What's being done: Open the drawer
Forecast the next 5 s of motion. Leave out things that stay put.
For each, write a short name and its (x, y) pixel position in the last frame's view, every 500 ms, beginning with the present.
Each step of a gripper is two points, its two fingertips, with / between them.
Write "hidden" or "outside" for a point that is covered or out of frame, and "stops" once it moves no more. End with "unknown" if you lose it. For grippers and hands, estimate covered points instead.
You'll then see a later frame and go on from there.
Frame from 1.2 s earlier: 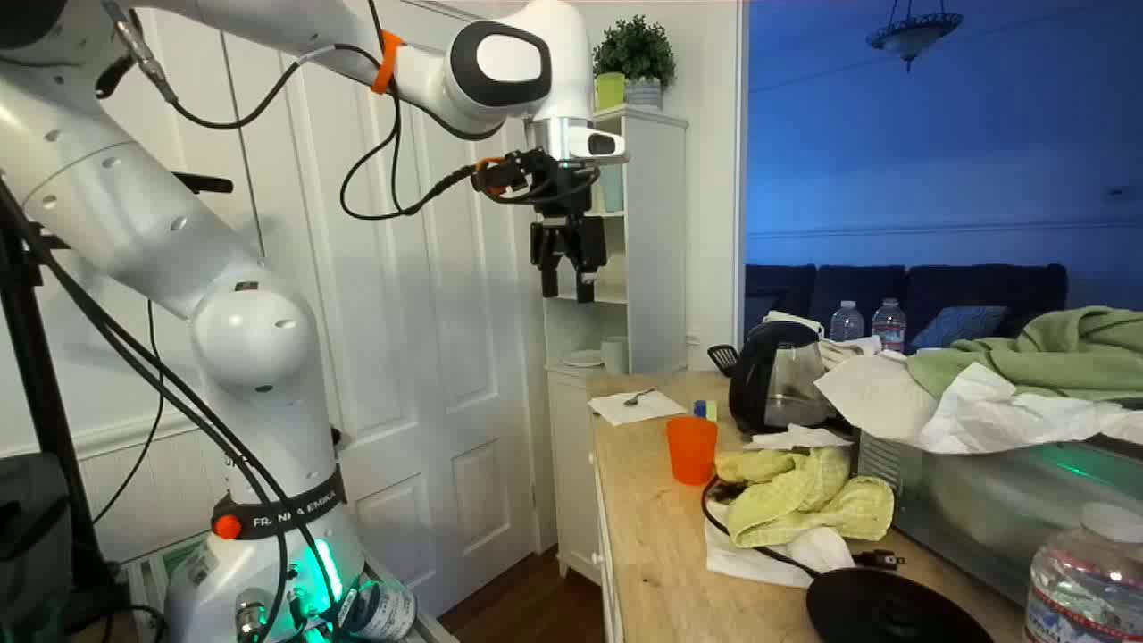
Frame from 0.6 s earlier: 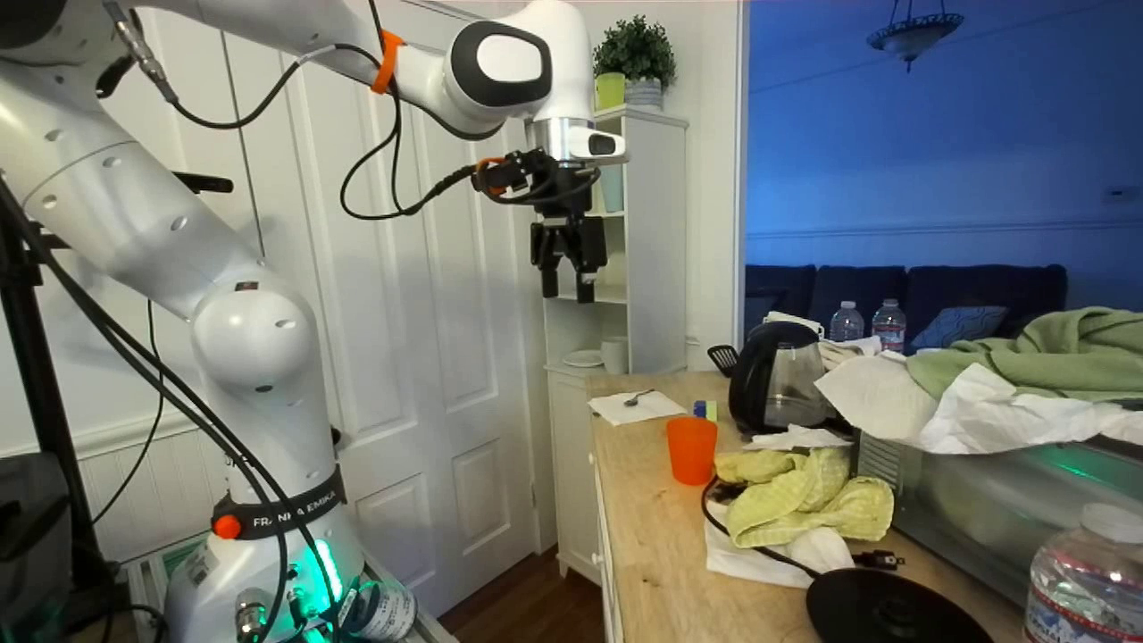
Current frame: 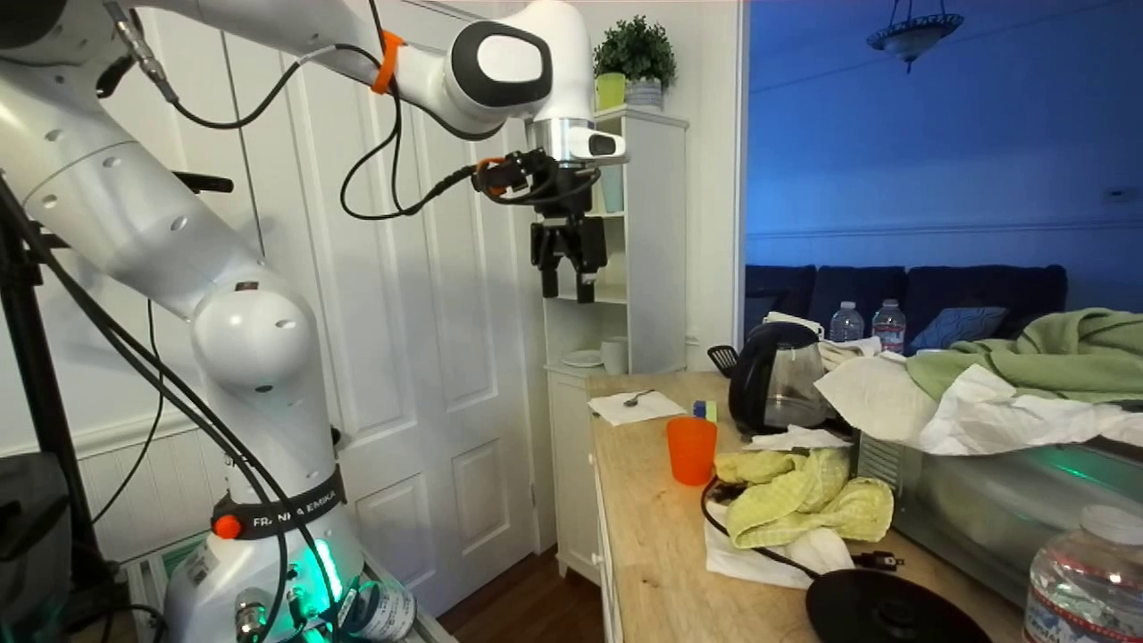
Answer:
gripper: (587, 302)/(555, 298) (550, 337)/(531, 334) (545, 369)/(543, 357) (559, 402)/(555, 389) (559, 416)/(555, 404) (558, 423)/(560, 407) (561, 440)/(565, 422) (574, 464)/(575, 443) (584, 471)/(584, 449) (593, 469)/(592, 447) (595, 470)/(594, 455)

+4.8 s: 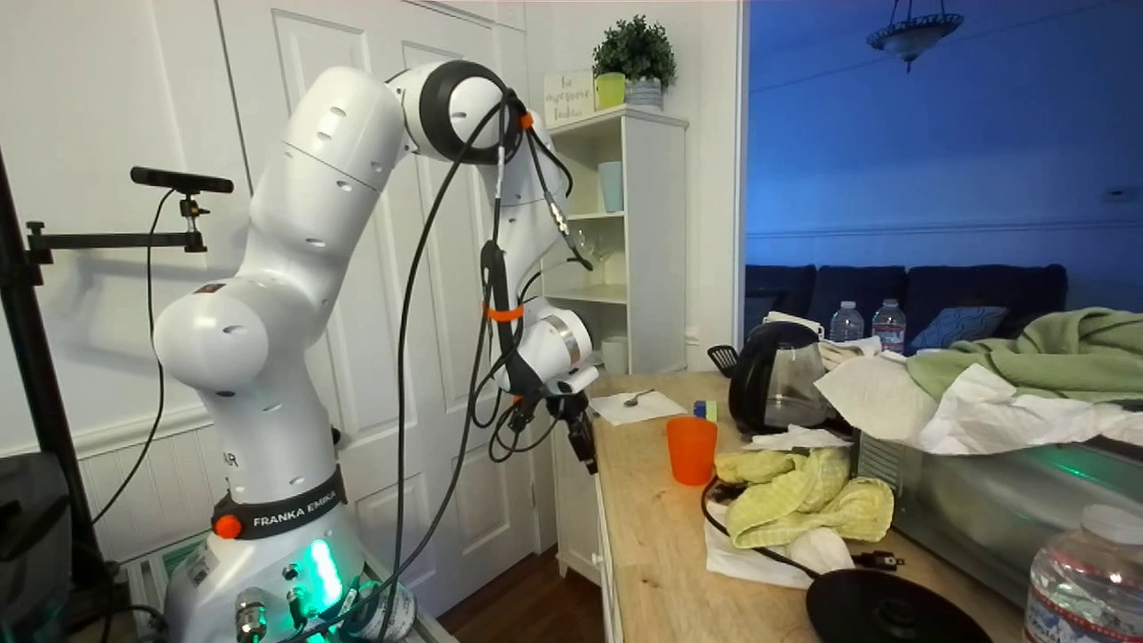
white drawer: (604, 522) (604, 522) (598, 522) (581, 522) (575, 526) (568, 529) stops
gripper: (594, 470)/(593, 453) (595, 469)/(594, 461) (585, 471)/(585, 465) (548, 487)/(550, 481) (539, 492)/(541, 486) (527, 500)/(529, 494) (518, 506)/(521, 500) (469, 548)/(474, 542) (442, 524)/(452, 514) (467, 454)/(474, 446) (523, 406)/(538, 398)

